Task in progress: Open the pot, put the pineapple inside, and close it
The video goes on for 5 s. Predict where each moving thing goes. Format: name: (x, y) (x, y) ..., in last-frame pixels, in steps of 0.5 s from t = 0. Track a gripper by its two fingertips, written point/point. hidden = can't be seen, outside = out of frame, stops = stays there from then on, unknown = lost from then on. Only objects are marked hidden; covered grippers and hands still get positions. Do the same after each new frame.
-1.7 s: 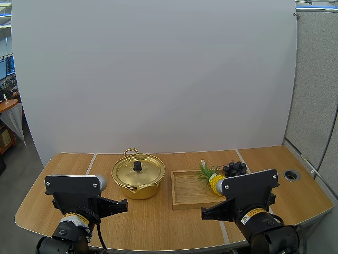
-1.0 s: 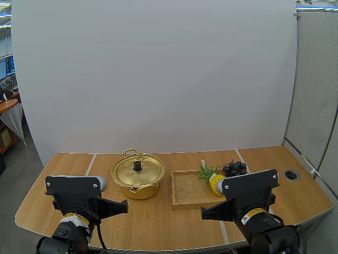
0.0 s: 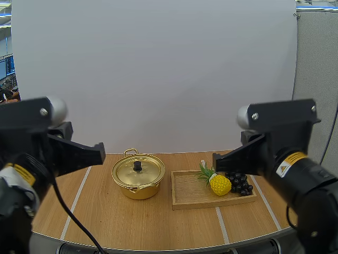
gold pot lid with black knob: (138, 170) (138, 170) (138, 170) (138, 170) (138, 170) (138, 170) (138, 170) (138, 170) (138, 170) (138, 170) (133, 147)
robot's left gripper: (70, 122)/(70, 122) (72, 121)/(72, 121) (107, 131)/(107, 131) (110, 141)/(117, 142) (113, 142)/(137, 152) (123, 140)/(143, 150) (126, 149)/(144, 156) (130, 147)/(146, 156) (130, 153)/(146, 161) (136, 157)/(142, 160) (133, 139)/(139, 142)
robot's right gripper: (245, 133)/(245, 133) (251, 143)/(251, 143) (242, 151)/(242, 151) (230, 155)/(249, 152) (220, 155)/(253, 151) stops

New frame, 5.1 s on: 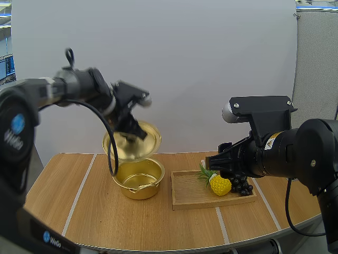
gold pot lid with black knob: (132, 141) (124, 72) (118, 16) stops
robot's left gripper: (132, 125)/(138, 129) (118, 24)/(127, 30) outside stops
robot's right gripper: (220, 154)/(253, 151) (220, 154)/(253, 151) (221, 156)/(253, 150) (223, 165)/(251, 155) (217, 167)/(240, 156) (216, 168)/(237, 155) (216, 173)/(235, 161) (215, 180)/(232, 167) (213, 182)/(230, 170) (209, 182)/(225, 171) (208, 186)/(224, 175)

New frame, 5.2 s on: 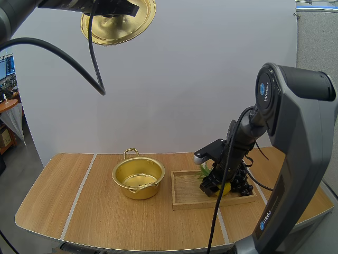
yellow toy pineapple: (217, 182) (217, 182) (187, 163) (158, 144) (140, 152) (137, 166) (139, 175) (140, 178) stops
robot's right gripper: (208, 189)/(224, 179) (209, 189)/(223, 179) (200, 168)/(214, 156) (151, 147)/(167, 135) (129, 159)/(145, 149) (128, 171)/(144, 162) (130, 180)/(145, 171) (132, 184)/(148, 174) (130, 172)/(148, 161) (129, 138)/(149, 127) (148, 158)/(170, 142)

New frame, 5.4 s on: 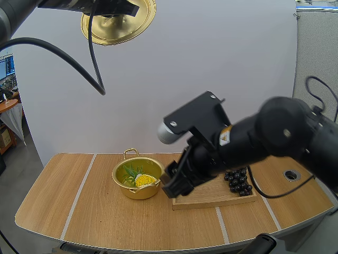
gold pot lid with black knob: (118, 16) (118, 16) (118, 16) (118, 16) (121, 35) (127, 81) (133, 128) (134, 148) (137, 159) (139, 168) (139, 169)
robot's left gripper: outside outside outside outside (118, 9)/(128, 13) (124, 40)/(133, 45) (133, 105)/(139, 109) (135, 132)/(140, 136) (138, 142)/(143, 146) (139, 153)/(144, 157) (140, 156)/(145, 160)
robot's right gripper: (166, 175)/(189, 155) (195, 187)/(205, 179) (212, 181)/(212, 181) (216, 180)/(216, 180) (217, 180)/(217, 180) (217, 177)/(217, 177) stops

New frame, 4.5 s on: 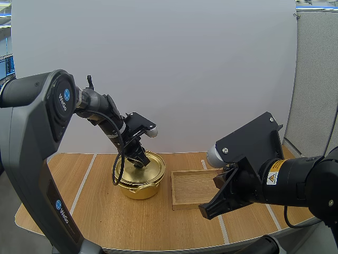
robot's left gripper: (139, 153)/(144, 157) (140, 156)/(145, 160) (140, 157)/(145, 161) (131, 141)/(144, 154) (120, 89)/(137, 107) (108, 71)/(130, 94) (109, 76)/(109, 76) (100, 90)/(100, 90) (91, 90)/(91, 90) (96, 125)/(97, 125) (102, 160)/(102, 160)
robot's right gripper: (219, 176)/(219, 176) (219, 176)/(219, 176) (219, 176)/(219, 176) (219, 176)/(219, 176) (220, 176)/(220, 176) (220, 176)/(220, 176) (219, 176)/(219, 176) (220, 170)/(220, 170) (244, 111)/(244, 111) (236, 148)/(236, 148) (230, 179)/(230, 179)

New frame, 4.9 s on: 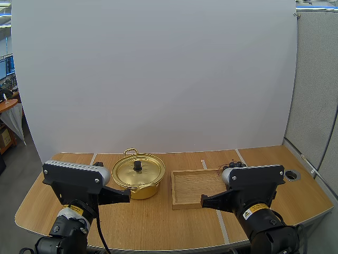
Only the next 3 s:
robot's left gripper: (101, 159)/(102, 159) (105, 171)/(105, 171) (106, 180)/(107, 180) (103, 182)/(103, 182) (102, 180)/(102, 180) stops
robot's right gripper: (231, 177)/(231, 177) (228, 188)/(228, 188) stops

